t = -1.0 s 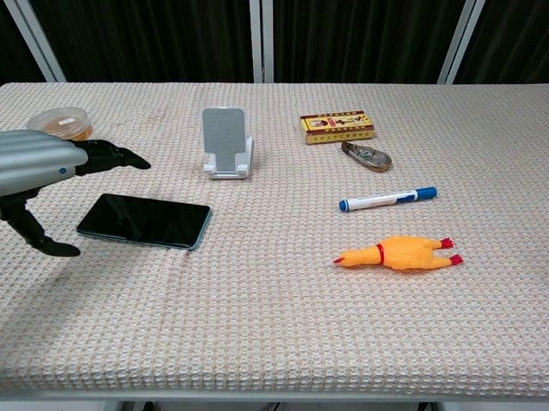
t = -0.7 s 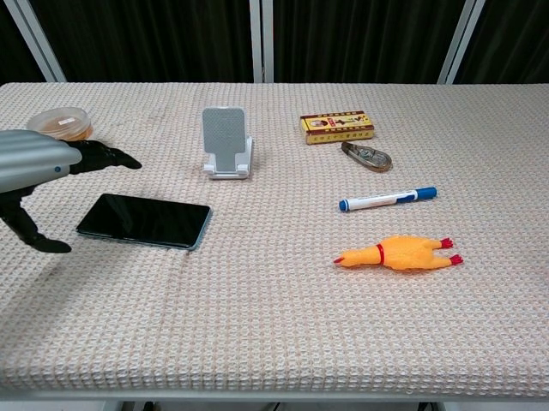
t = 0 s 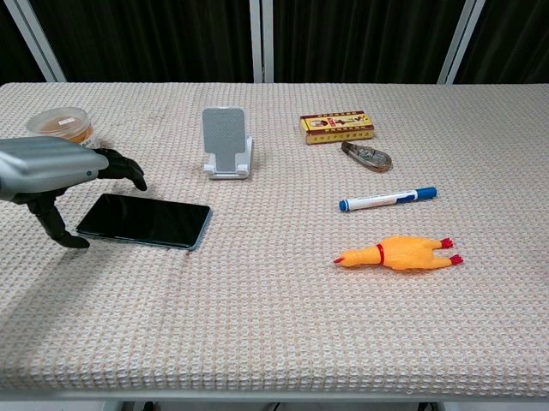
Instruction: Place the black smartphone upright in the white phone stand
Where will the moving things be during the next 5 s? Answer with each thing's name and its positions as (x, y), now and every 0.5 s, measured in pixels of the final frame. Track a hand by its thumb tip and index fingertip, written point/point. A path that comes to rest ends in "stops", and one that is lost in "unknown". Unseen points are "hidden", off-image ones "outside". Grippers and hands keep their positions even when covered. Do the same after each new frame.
black smartphone: (145, 221) (145, 221) (148, 220) (142, 215) (142, 208) (137, 174) (126, 83) (188, 75) (231, 80) (242, 88) (238, 88)
five-fingered robot hand: (88, 245)/(144, 188) (100, 247)/(152, 197) (109, 239)/(151, 197) (103, 235)/(145, 191) (103, 228)/(145, 183) (96, 194)/(143, 146) (79, 89)/(140, 46) (143, 41)/(219, 33) (198, 39)/(264, 29) (210, 46)/(275, 38) (208, 48)/(268, 40)

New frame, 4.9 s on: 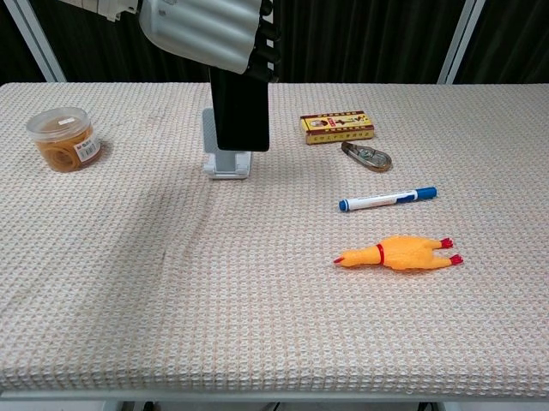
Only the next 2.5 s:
black smartphone: (239, 86) (231, 95) (220, 110) (221, 114) (231, 107) (228, 108)
five-fingered robot hand: (209, 46)/(270, 38) (201, 57)/(258, 48) (190, 72)/(248, 65) (192, 77)/(250, 69) (197, 64)/(261, 33) (180, 50)/(253, 24)

